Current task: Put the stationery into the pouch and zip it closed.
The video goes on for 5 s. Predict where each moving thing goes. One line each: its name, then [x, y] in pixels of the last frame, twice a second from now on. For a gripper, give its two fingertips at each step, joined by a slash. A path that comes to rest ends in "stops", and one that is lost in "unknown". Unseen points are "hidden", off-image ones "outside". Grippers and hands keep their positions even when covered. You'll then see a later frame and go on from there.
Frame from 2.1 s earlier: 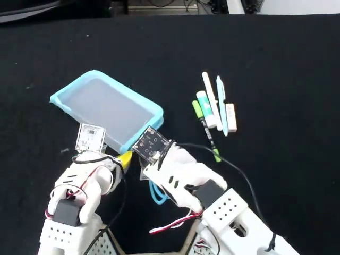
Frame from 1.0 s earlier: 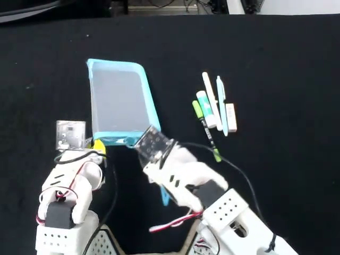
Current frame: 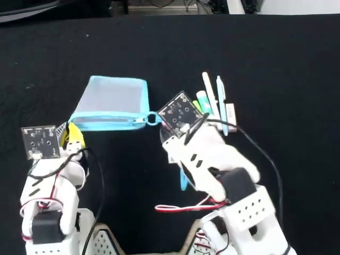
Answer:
blue mesh zipper pouch: [112, 105] [127, 113] [129, 115] [128, 110] [130, 103] [131, 102] [128, 104] [128, 104] [131, 104] [121, 106] [104, 110]
left gripper: [71, 123]/[67, 122] [71, 120]/[67, 119] [112, 137]/[112, 149] [120, 143]/[118, 152] [117, 136]/[115, 142] [114, 131]/[112, 135] [114, 129]/[112, 132] [110, 127]/[109, 131] [104, 126]/[103, 130] [92, 122]/[90, 125] [74, 119]/[70, 119]
right gripper: [164, 123]/[167, 119] [170, 120]/[174, 116] [167, 118]/[172, 114] [167, 118]/[172, 114] [167, 118]/[172, 114] [167, 118]/[172, 114] [157, 123]/[161, 118] [151, 125]/[155, 121] [151, 125]/[155, 121] [151, 122]/[154, 118] [149, 118]/[153, 115]

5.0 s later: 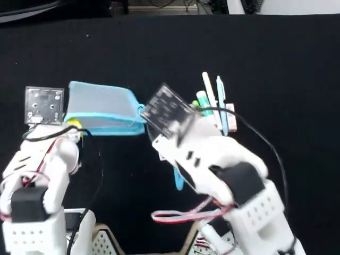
blue mesh zipper pouch: [104, 110] [106, 123] [109, 119] [112, 116] [118, 114] [127, 115] [132, 116] stops
left gripper: [74, 119]/[70, 119] [78, 122]/[77, 126] [77, 117]/[76, 121] [80, 113]/[79, 116] [87, 110]/[86, 114] [97, 111]/[96, 115] [102, 112]/[101, 116] [101, 116]/[100, 120] [101, 121]/[100, 124] [103, 126]/[102, 129] [104, 126]/[103, 130]
right gripper: [149, 118]/[153, 115] [156, 126]/[159, 122] [157, 126]/[160, 123] [169, 123]/[173, 119] [181, 121]/[185, 116] [194, 119]/[197, 114] [203, 114]/[210, 109] [210, 103]/[226, 98] [209, 96]/[227, 91] [210, 95]/[228, 90] [216, 100]/[233, 97]

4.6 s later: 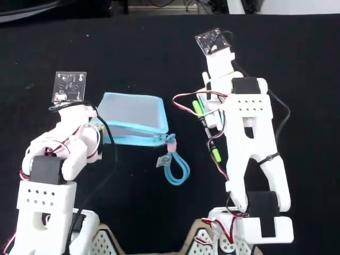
blue mesh zipper pouch: [131, 120] [132, 118] [132, 115] [132, 113] stops
right gripper: [210, 95]/[228, 90] [217, 101]/[235, 99] [224, 108]/[242, 107] [228, 108]/[245, 109] [227, 108]/[244, 109] [227, 110]/[241, 110] [227, 112]/[238, 111] [233, 111]/[244, 111] [250, 111]/[260, 113] [257, 122]/[267, 125] [265, 133]/[275, 136]

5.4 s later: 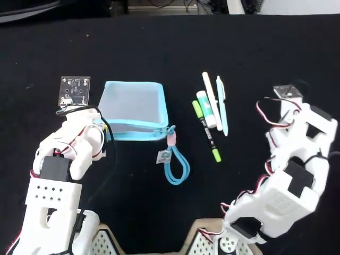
white and pink eraser: hidden hidden hidden hidden hidden hidden hidden [173, 110] [133, 123] [121, 123] [123, 121]
right gripper: [271, 141]/[281, 146] [268, 140]/[278, 145] [269, 138]/[281, 144] [269, 139]/[281, 144] [271, 140]/[281, 145] [264, 138]/[274, 142] [214, 122]/[227, 118] [164, 112]/[177, 102] [124, 124]/[134, 112] [112, 124]/[121, 113] [114, 122]/[124, 111]

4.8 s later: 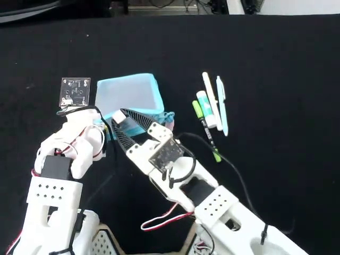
white and pink eraser: [121, 118] [126, 124] [136, 131] [135, 134] [135, 137] [134, 126] [132, 106] [132, 94] stops
right gripper: [112, 120]/[122, 109] [117, 125]/[127, 114] [129, 134]/[139, 123] [128, 138]/[136, 126] [128, 141]/[135, 129] [127, 143]/[133, 130] [125, 144]/[131, 131] [135, 140]/[142, 127] [161, 124]/[172, 114] [192, 101]/[207, 96] [203, 95]/[220, 92]

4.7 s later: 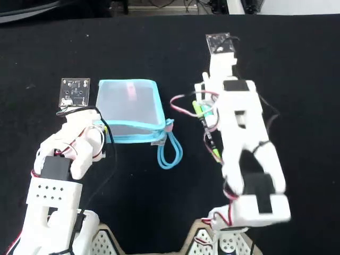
green and white glue stick: [206, 109] [207, 109] [207, 109] [208, 109] [207, 110] [207, 111] [239, 130] [270, 148] [273, 151] stops
green and black marker: [207, 131] [206, 131] [206, 132] [202, 131] [199, 135] stops
right gripper: [205, 91]/[222, 89] [202, 97]/[219, 94] [200, 102]/[216, 98] [199, 106]/[214, 102] [201, 108]/[212, 105] [201, 109]/[212, 106] [234, 125]/[244, 125] [267, 141]/[277, 145] [270, 144]/[280, 149] stops

